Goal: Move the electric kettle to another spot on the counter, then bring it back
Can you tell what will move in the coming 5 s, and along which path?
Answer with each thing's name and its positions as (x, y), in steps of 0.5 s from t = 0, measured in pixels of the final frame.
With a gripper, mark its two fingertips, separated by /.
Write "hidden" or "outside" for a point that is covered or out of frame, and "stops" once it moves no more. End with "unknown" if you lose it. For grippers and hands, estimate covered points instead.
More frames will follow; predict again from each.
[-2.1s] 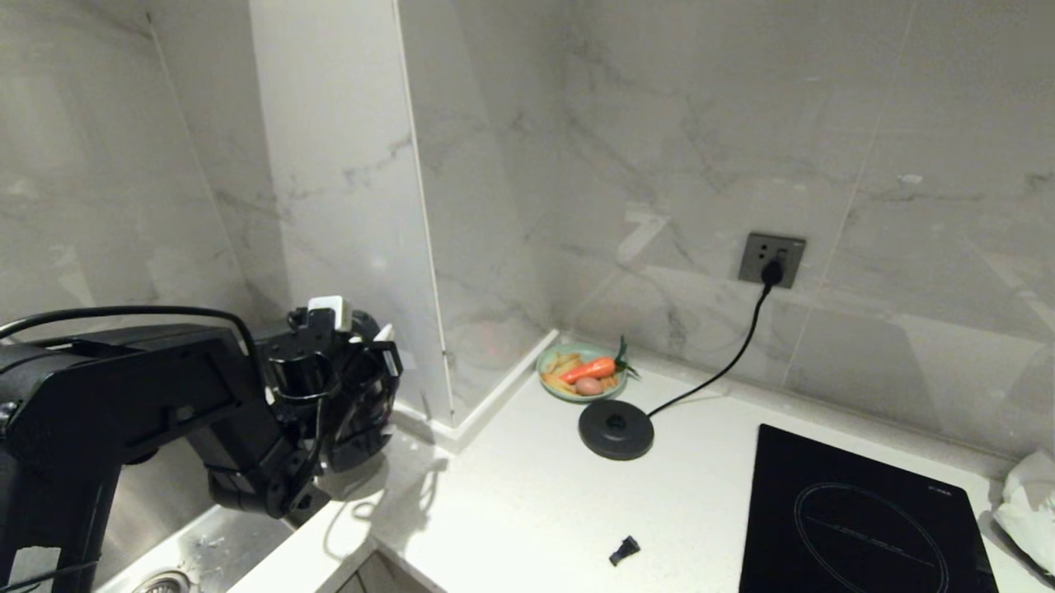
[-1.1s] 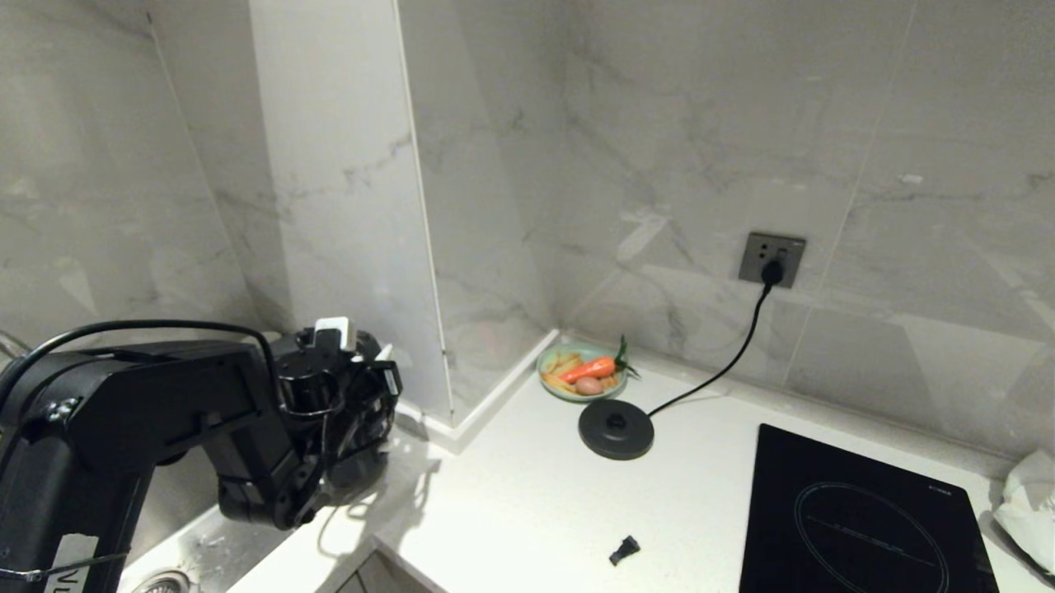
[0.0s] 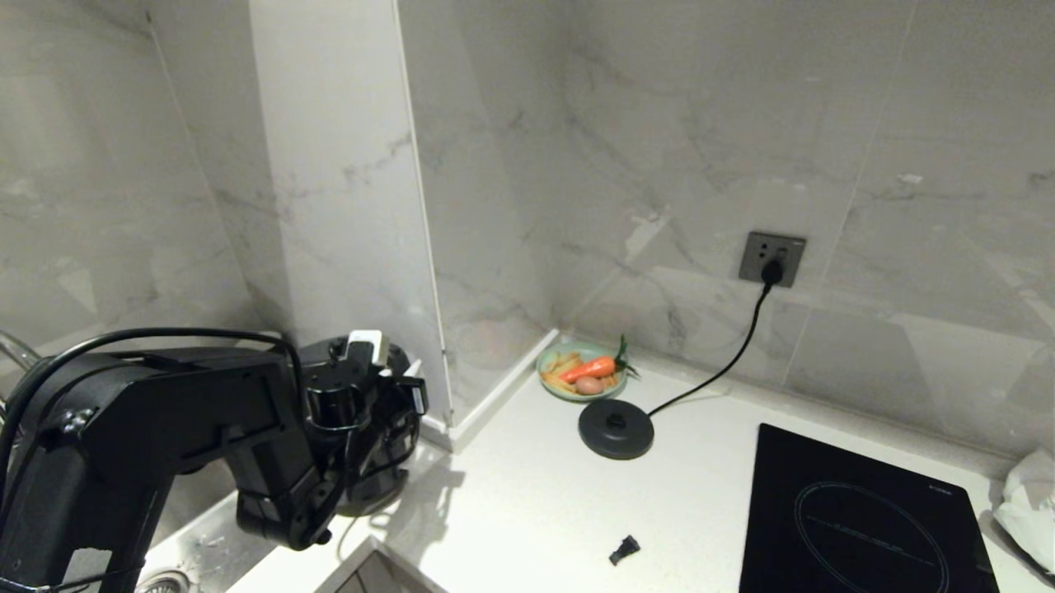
black electric kettle: (351, 423) (358, 423) (364, 423) (365, 425) (365, 427) (366, 428) (373, 417) stops
robot's left gripper: (417, 355)/(432, 355) (426, 359)/(441, 360) (428, 371)/(443, 372) (430, 391)/(444, 391) (432, 392)/(446, 393) (433, 388)/(447, 389) (446, 364)/(459, 365) (452, 375)/(465, 376) (454, 408)/(468, 410) stops

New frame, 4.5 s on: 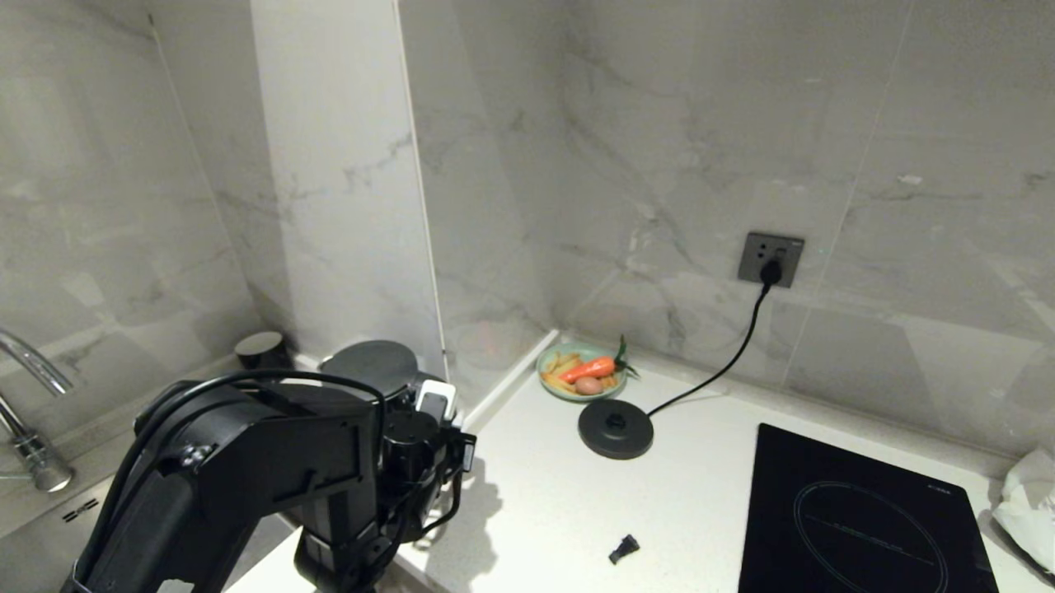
robot's left gripper: (459, 409)/(473, 412) (455, 404)/(468, 407) (445, 400)/(474, 406) (436, 396)/(489, 406) (421, 414)/(484, 425) (399, 436)/(470, 448) (362, 441)/(443, 451) (325, 442)/(411, 447) (299, 437)/(390, 438) (293, 428)/(385, 431) (290, 421)/(383, 424)

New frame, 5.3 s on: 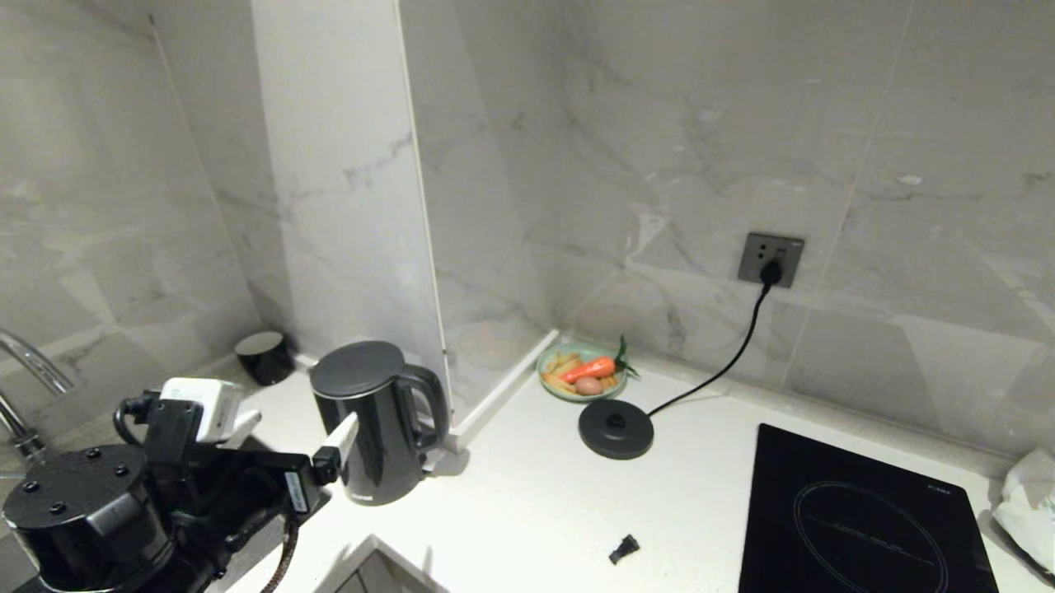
robot's left gripper: (271, 406)/(368, 411) (283, 398)/(326, 400) (281, 396)/(284, 397) (251, 389)/(254, 389) (144, 372)/(148, 372) outside outside outside outside outside outside

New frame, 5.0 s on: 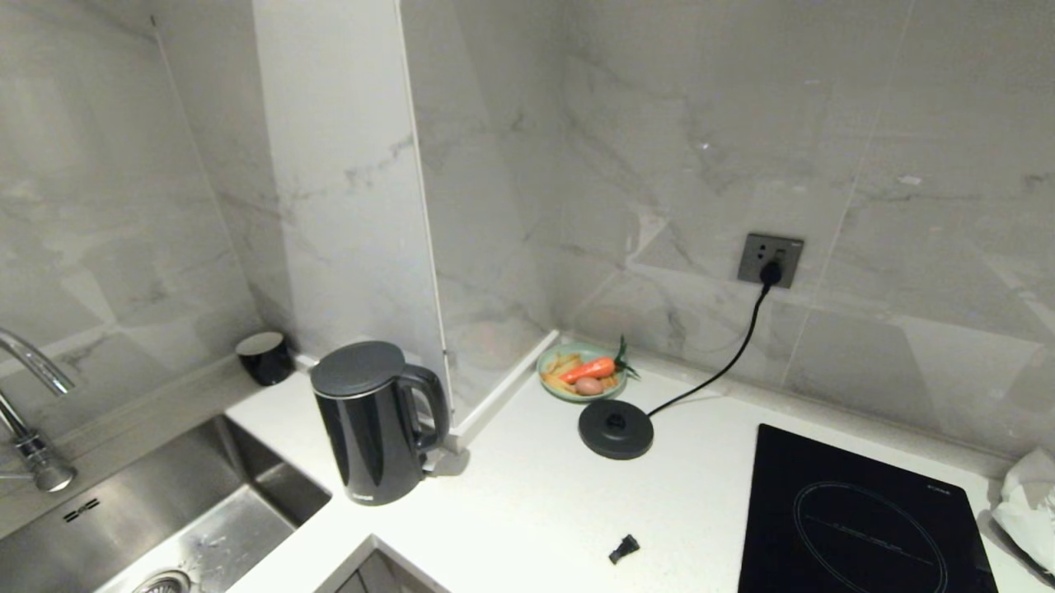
black electric kettle: (376, 422) (376, 422) (376, 422) (376, 422) (376, 422) (376, 422) (376, 422) (378, 421) (405, 414) (503, 402) (649, 404)

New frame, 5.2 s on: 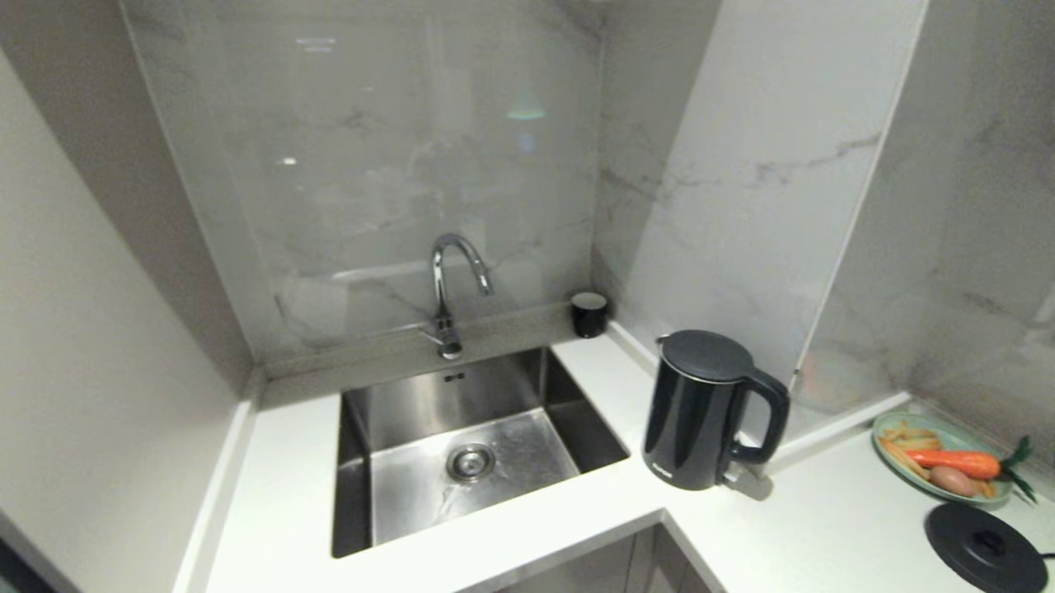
black electric kettle: (707, 409) (869, 450) (900, 458) (938, 456) (934, 451) (930, 447) (935, 440) (942, 433) (951, 419) (961, 400) (973, 376)

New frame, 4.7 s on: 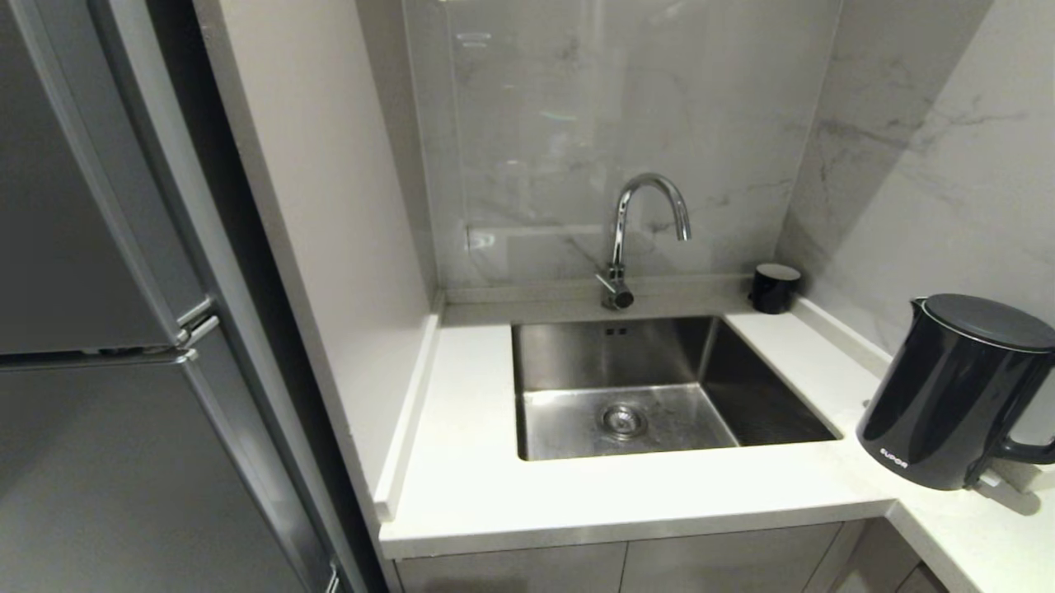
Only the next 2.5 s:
black electric kettle: (966, 390) (980, 363) (999, 312) (1018, 262) (1027, 239) (1027, 239)

